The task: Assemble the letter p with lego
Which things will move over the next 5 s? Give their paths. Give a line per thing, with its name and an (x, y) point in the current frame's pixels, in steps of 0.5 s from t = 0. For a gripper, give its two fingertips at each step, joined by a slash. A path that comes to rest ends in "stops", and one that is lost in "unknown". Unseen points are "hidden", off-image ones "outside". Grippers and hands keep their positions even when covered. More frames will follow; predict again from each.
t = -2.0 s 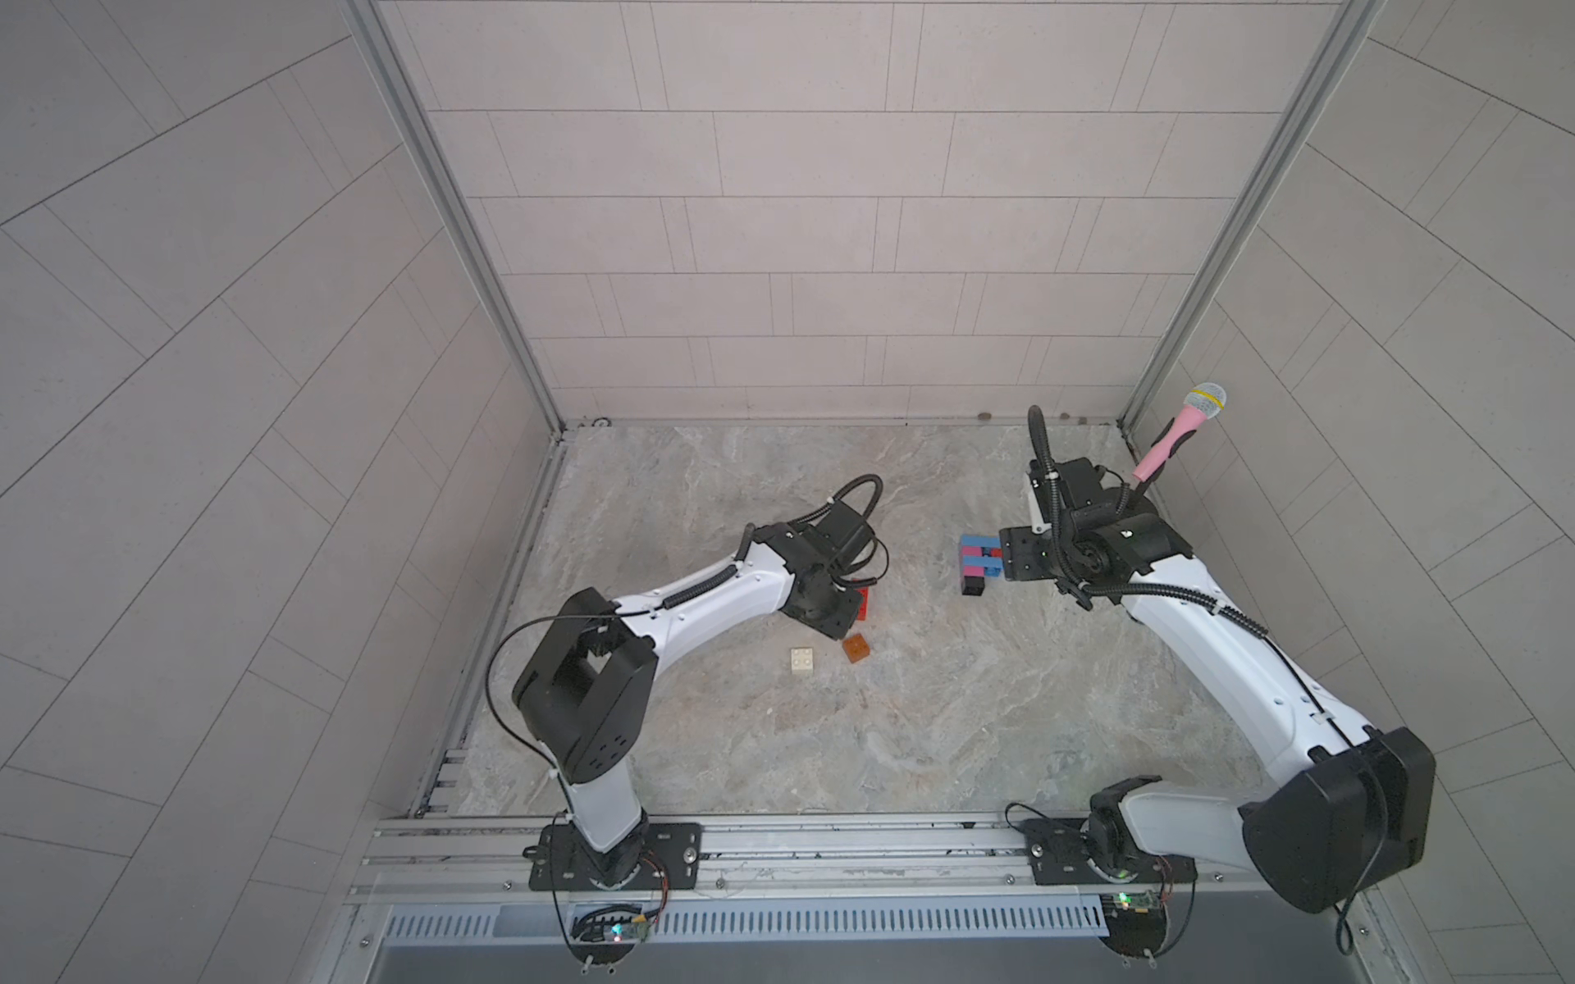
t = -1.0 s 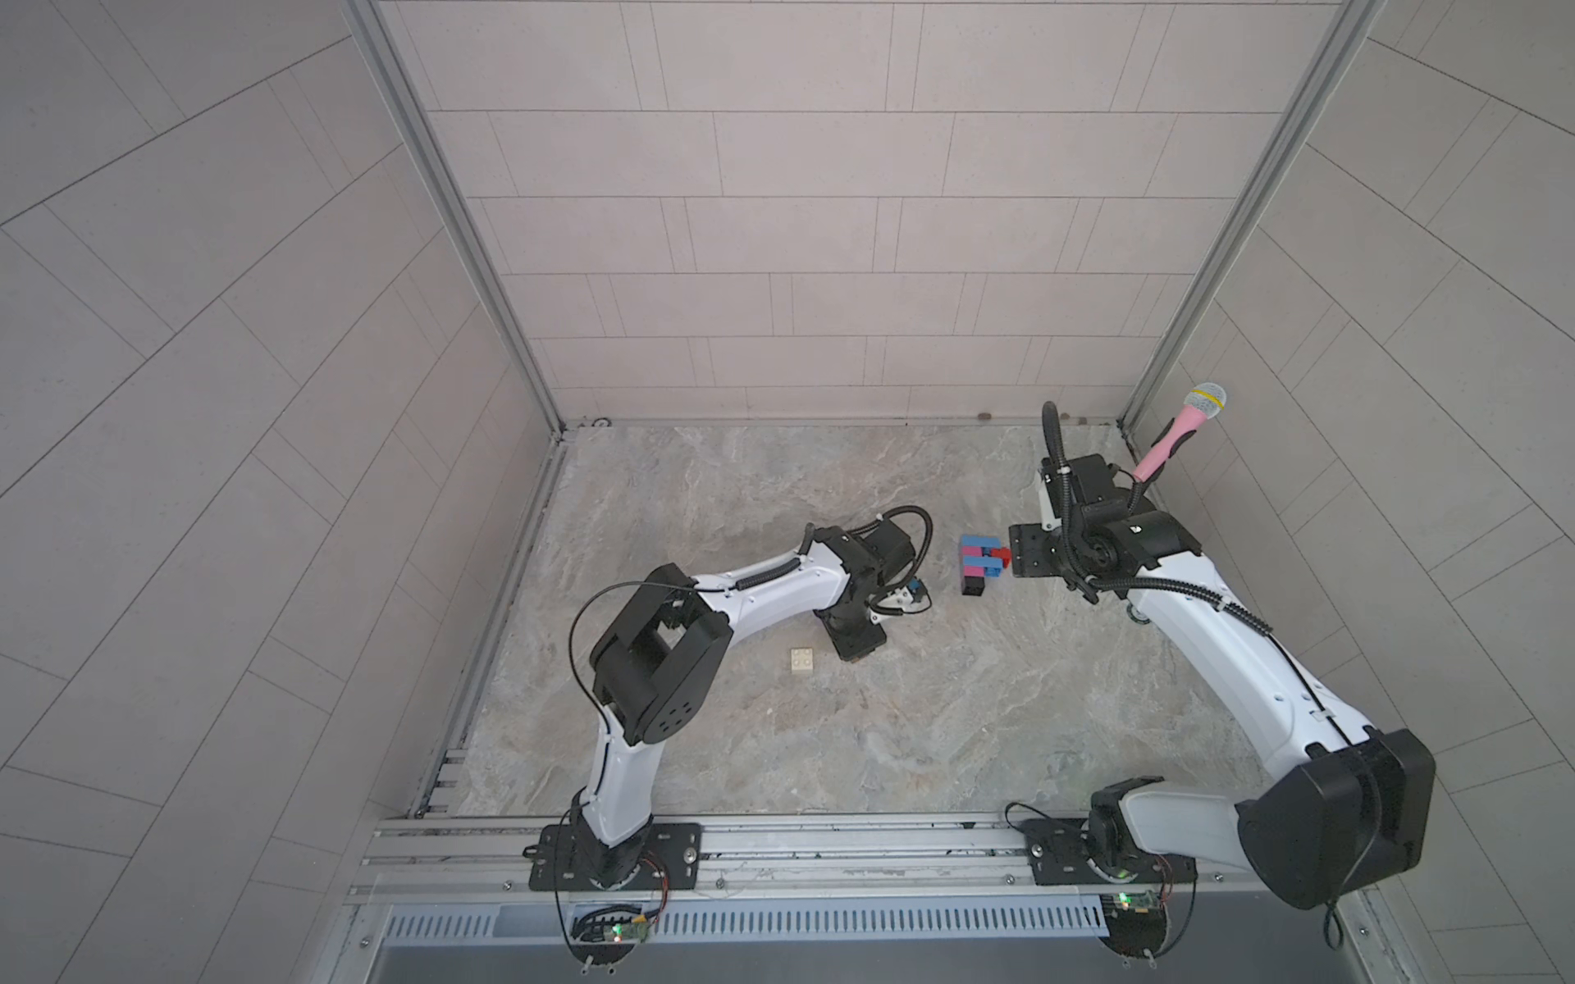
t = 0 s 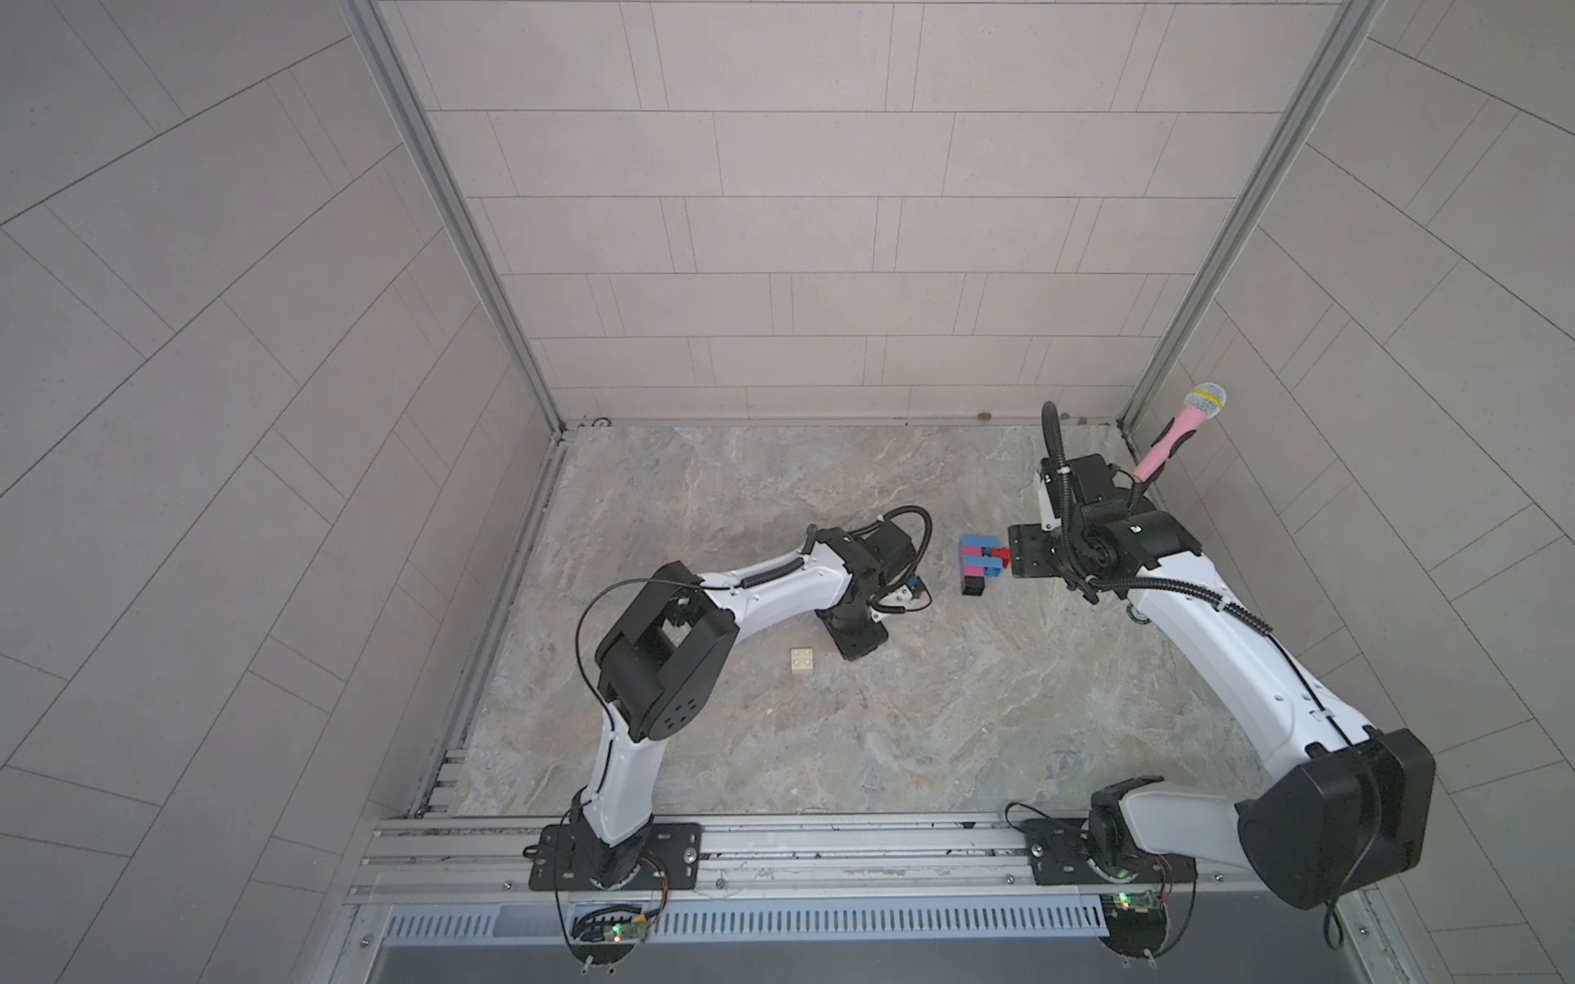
left gripper: (844, 647)/(866, 635) (846, 647)/(868, 637) (847, 647)/(869, 637) (847, 647)/(869, 637) (844, 648)/(871, 636) (845, 640)/(879, 624) (821, 613)/(840, 614) (772, 590)/(766, 622) stops
right gripper: (1014, 571)/(1014, 539) (1012, 571)/(1012, 539) (1011, 571)/(1011, 539) (1011, 571)/(1011, 539) (1011, 571)/(1011, 539) (1013, 571)/(1013, 539) (968, 576)/(980, 553) (872, 588)/(905, 582) (840, 595)/(873, 593) stops

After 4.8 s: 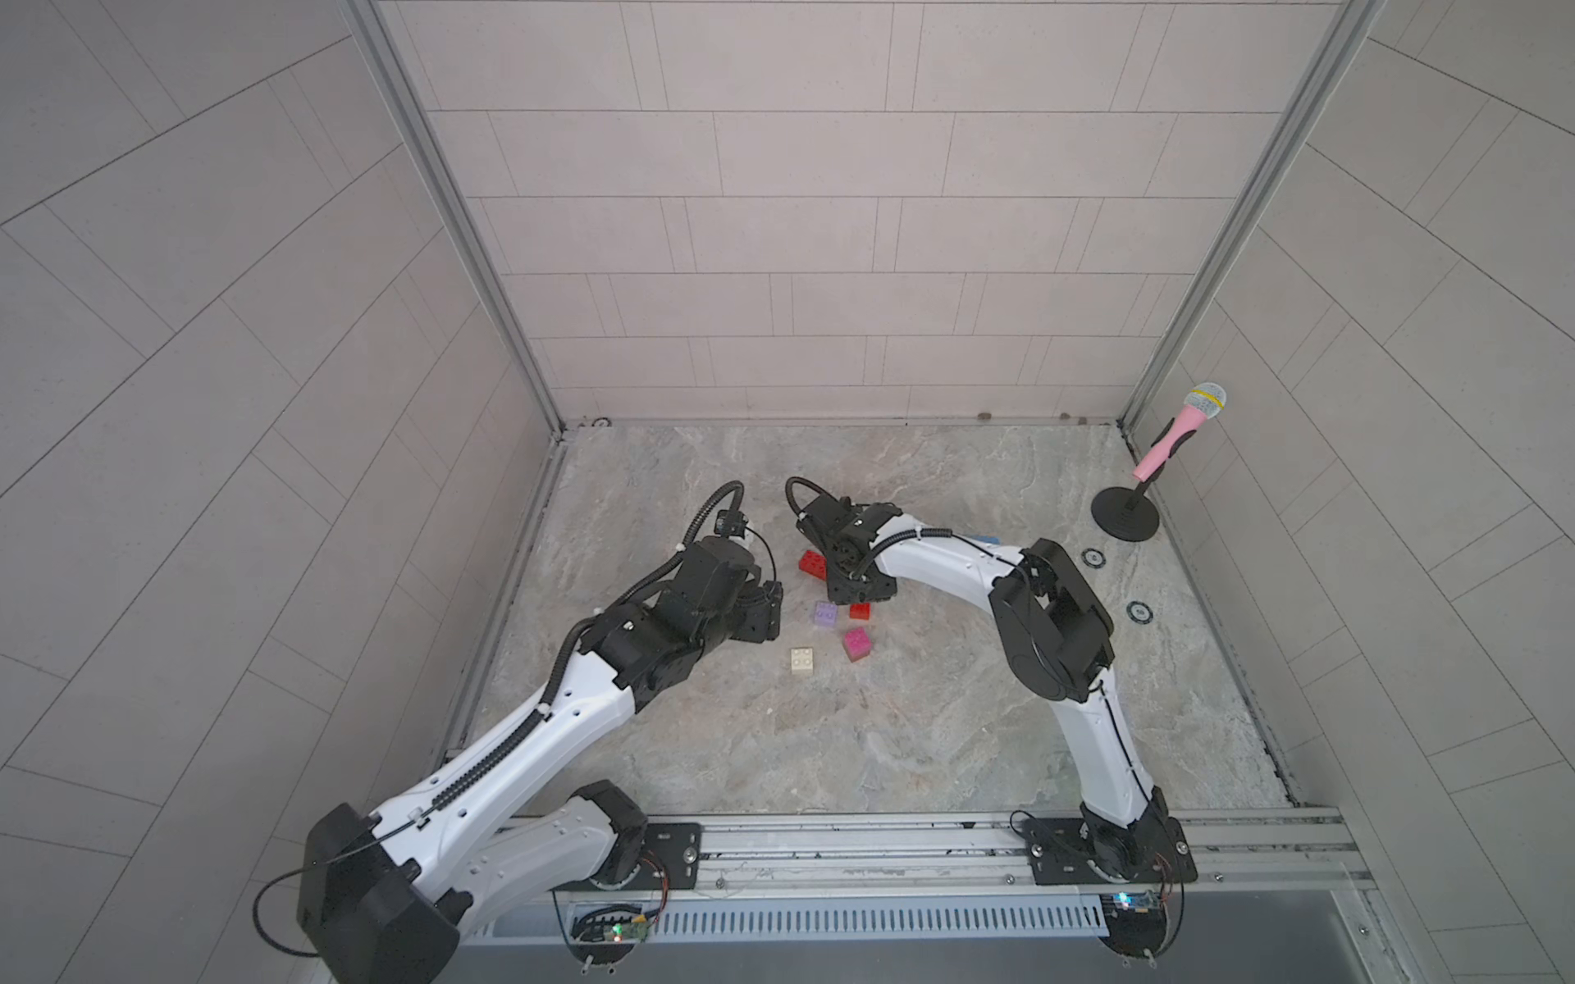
long red lego brick: (859, 598) (860, 596) (866, 594) (891, 614) (889, 648) (876, 646) stops
right gripper: (847, 598)/(871, 598) (848, 598)/(872, 595) (854, 597)/(879, 592) (879, 619)/(903, 608) (877, 653)/(899, 641) (863, 652)/(885, 640) stops

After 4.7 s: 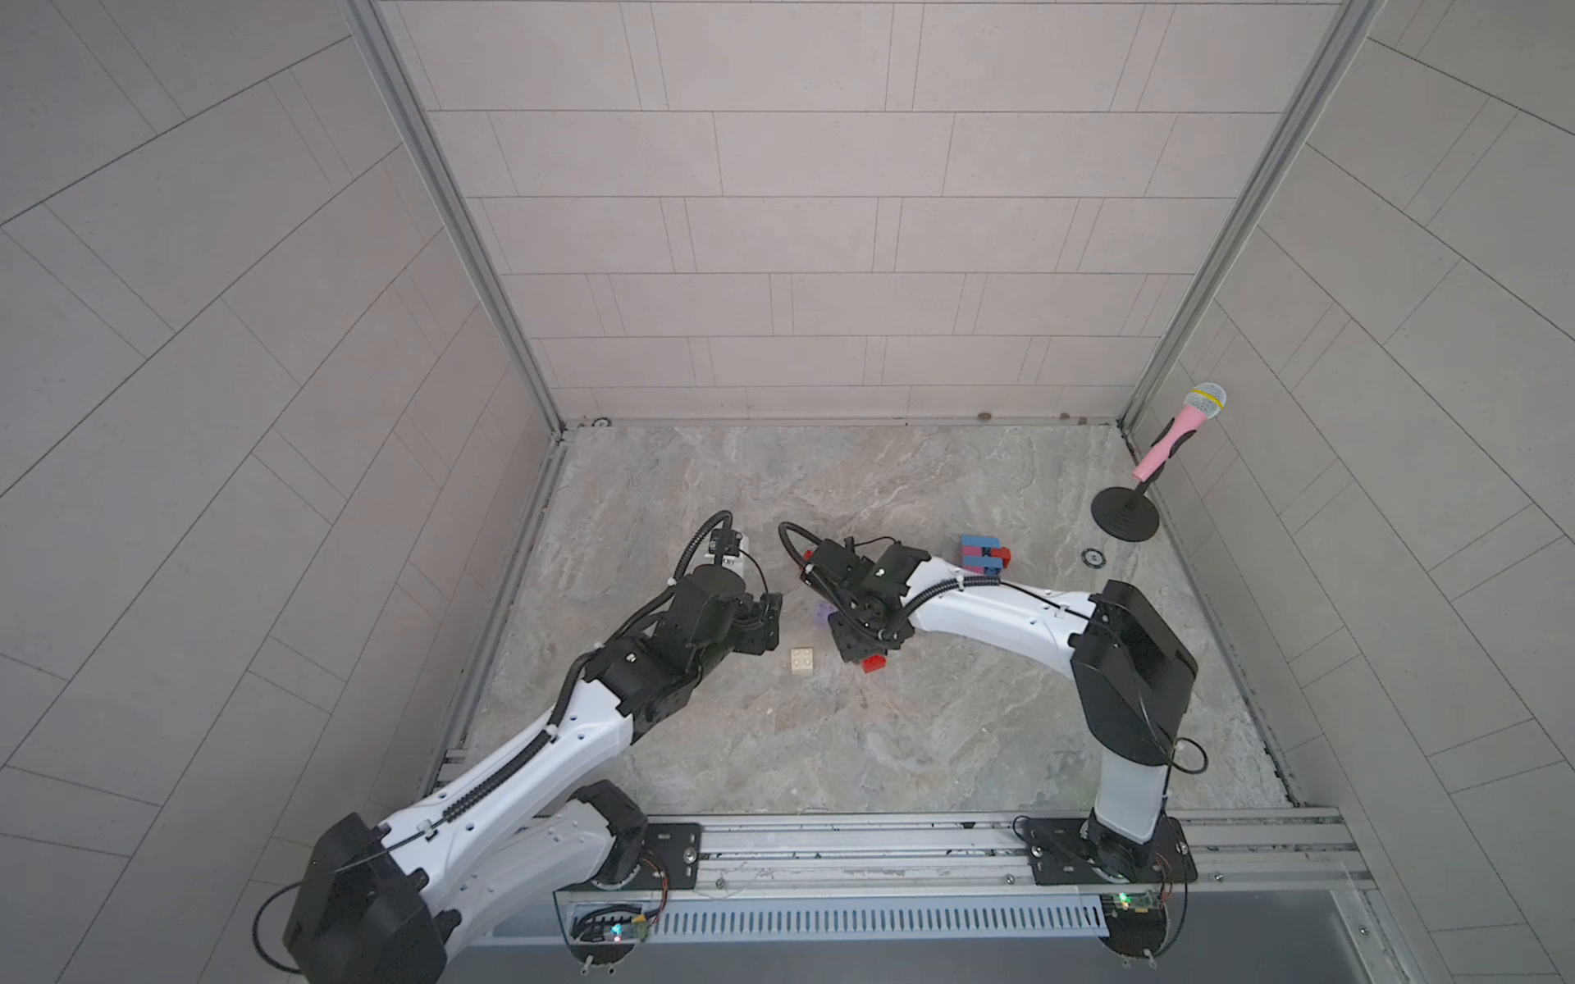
left gripper: (770, 610)/(765, 645) (772, 611)/(767, 645) (774, 612)/(769, 646) (774, 612)/(769, 646) (772, 610)/(767, 645) (778, 601)/(773, 636) (789, 588)/(784, 622) (754, 590)/(756, 624) (723, 594)/(731, 626) stops
right gripper: (856, 652)/(881, 642) (857, 651)/(880, 639) (858, 650)/(879, 636) (861, 646)/(880, 631) (862, 644)/(883, 624) (875, 622)/(902, 598) (896, 575)/(923, 556) (853, 589)/(881, 583) (811, 610)/(842, 617) stops

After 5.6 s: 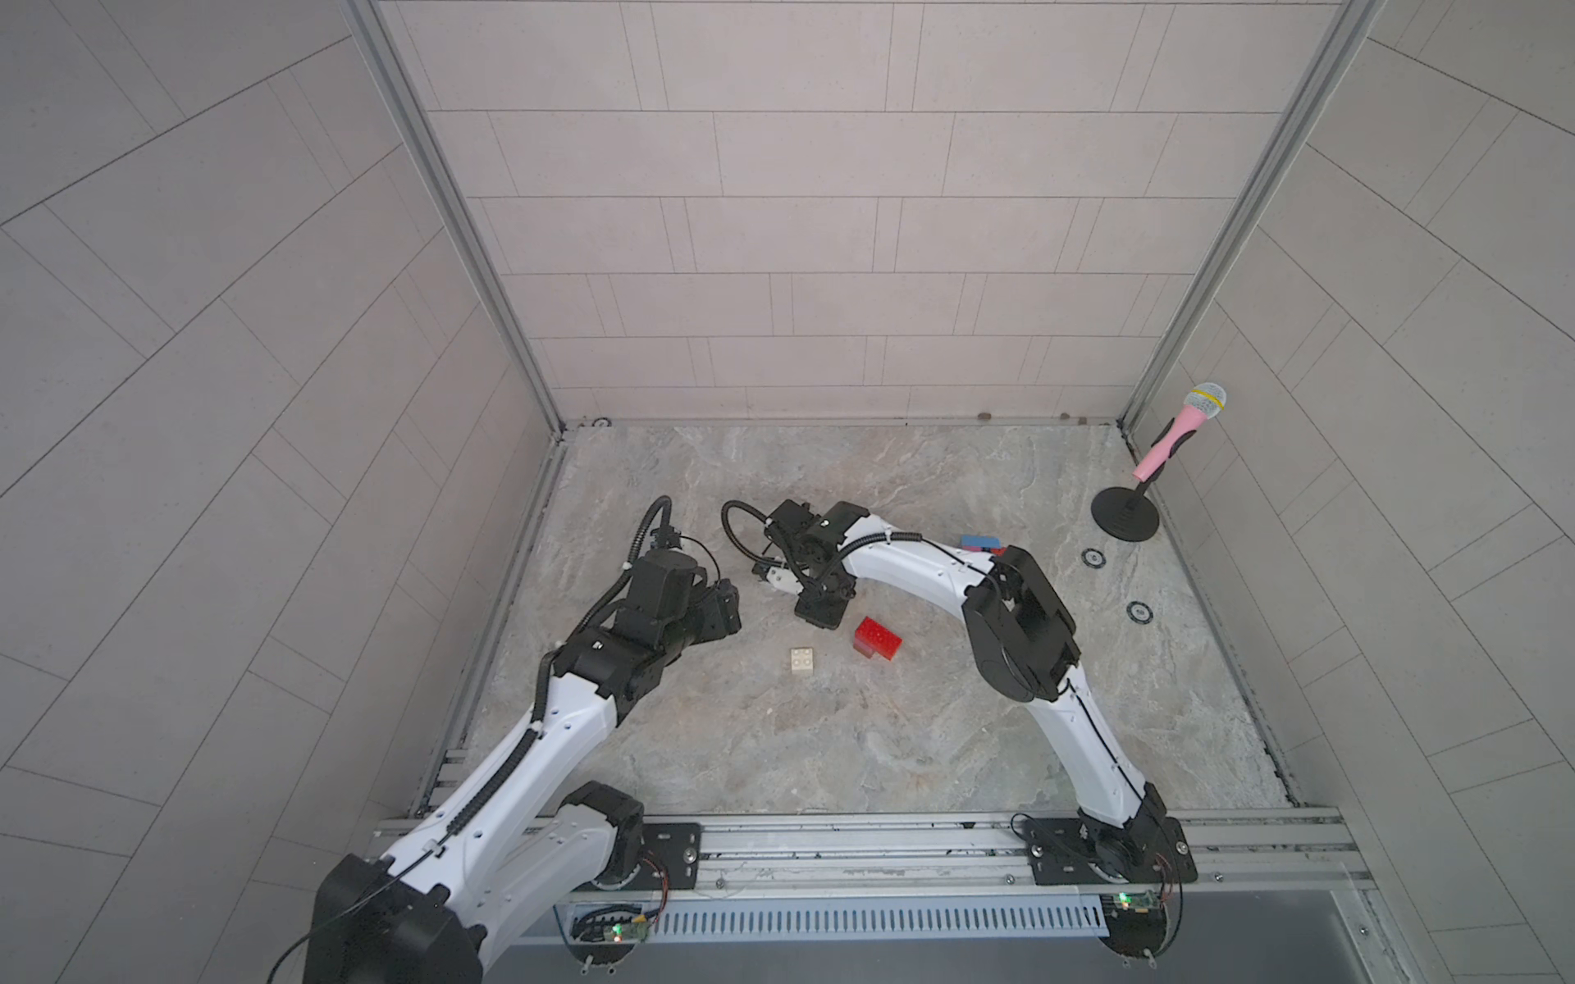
right gripper: (812, 610)/(837, 620) (824, 590)/(847, 603) (860, 608)/(881, 623) (856, 620)/(876, 635) (854, 622)/(875, 637) (852, 624)/(874, 639) (851, 626)/(874, 641) (850, 634)/(874, 651) (862, 649)/(887, 665) (879, 660)/(900, 657) (891, 664)/(911, 647)

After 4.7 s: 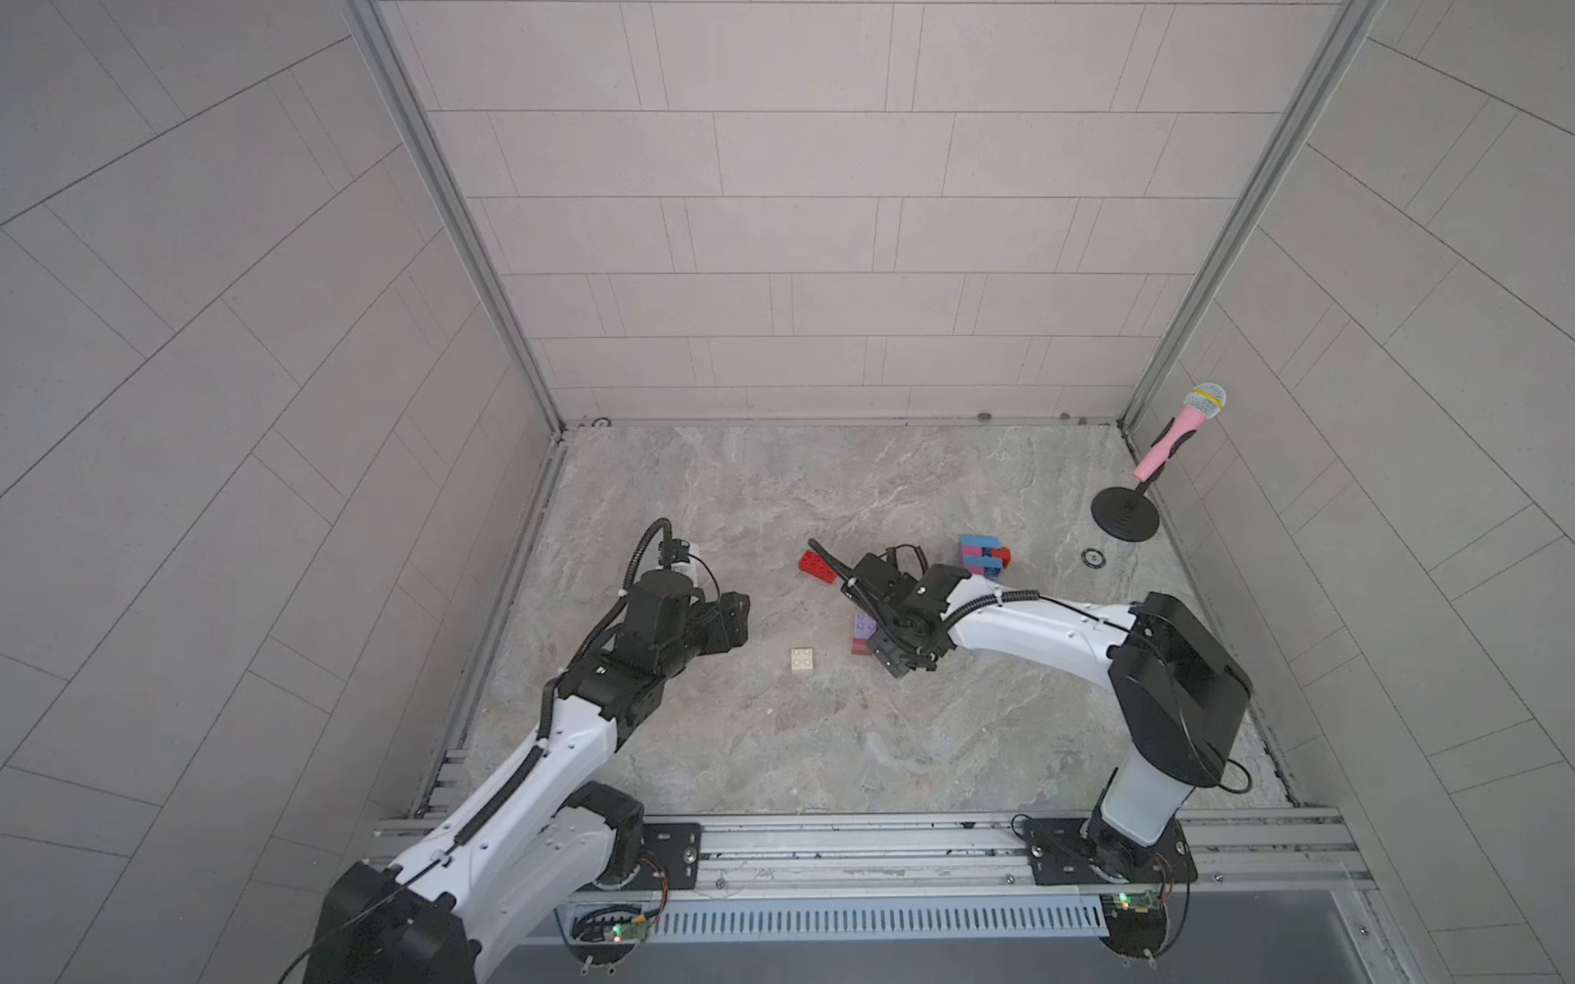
left gripper: (741, 608)/(741, 642) (731, 610)/(734, 644) (700, 620)/(712, 650) (687, 622)/(697, 652) (687, 622)/(698, 652) (688, 622)/(700, 652) (714, 619)/(722, 649) (778, 612)/(774, 643) (841, 604)/(826, 636) (859, 611)/(840, 643) (862, 612)/(846, 644)
right gripper: (883, 662)/(903, 647) (874, 671)/(895, 654) (794, 691)/(822, 677) (781, 669)/(815, 659) (784, 667)/(817, 659) (788, 665)/(816, 659) (814, 653)/(838, 648) (873, 626)/(898, 621) (933, 598)/(958, 593) stops

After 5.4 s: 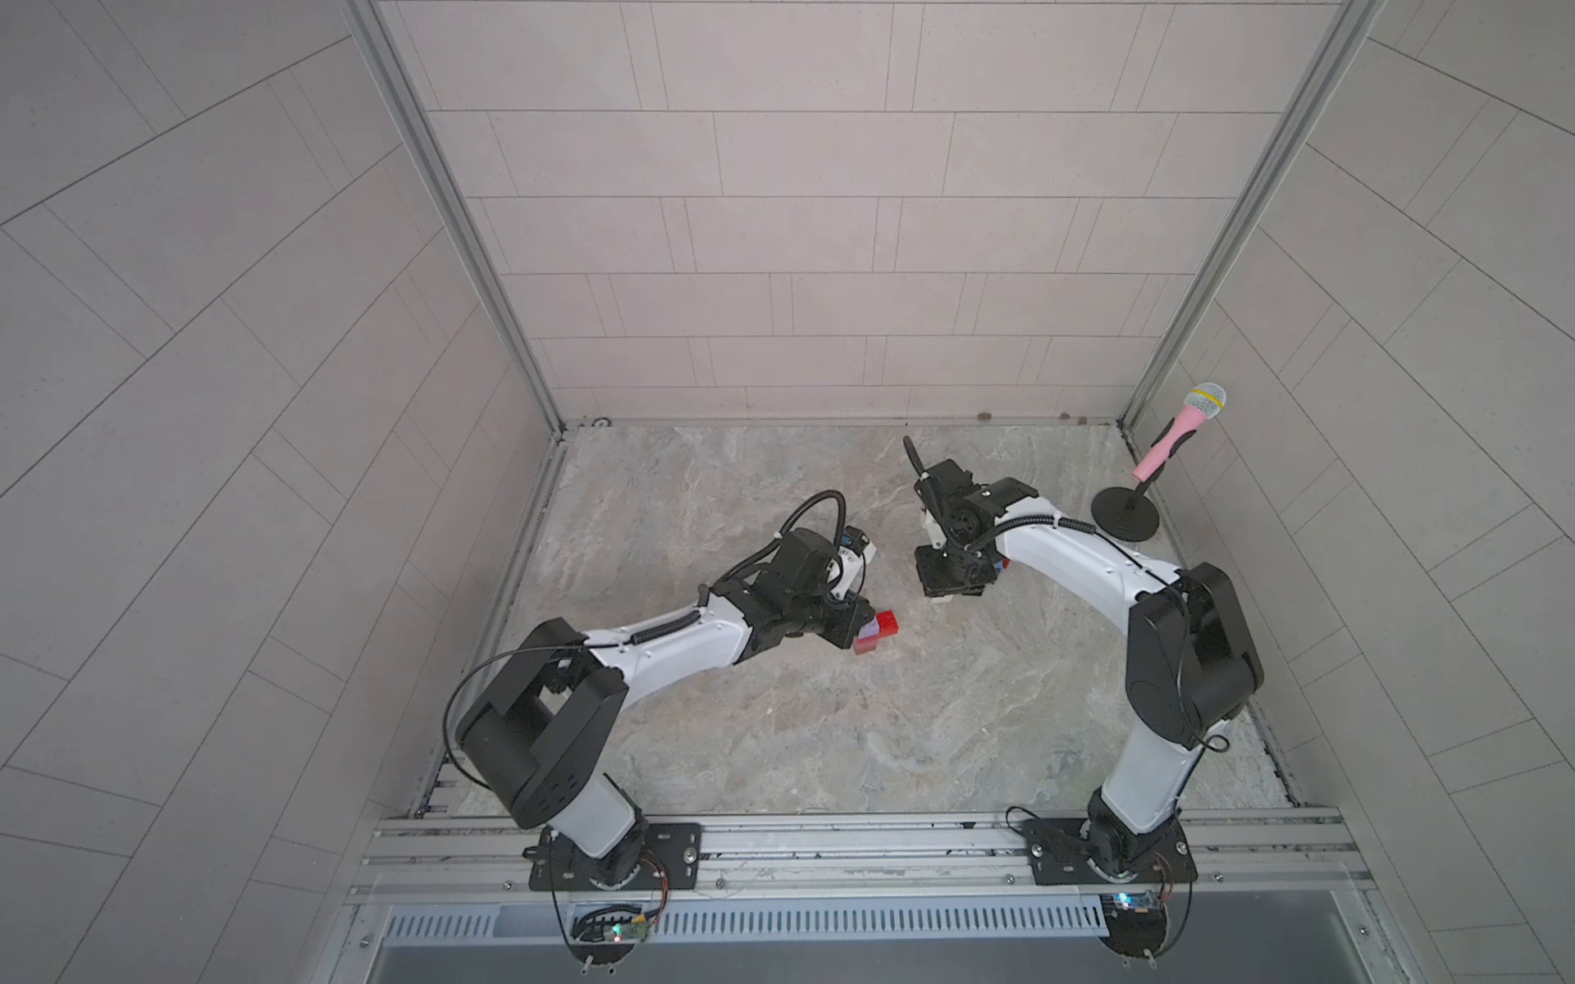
right gripper: (930, 590)/(955, 585) (914, 594)/(939, 588) (898, 598)/(923, 590) (890, 609)/(913, 600) (883, 617)/(906, 608) (883, 617)/(906, 608) (883, 617)/(906, 608) (902, 617)/(924, 608) (915, 637)/(939, 629) stops

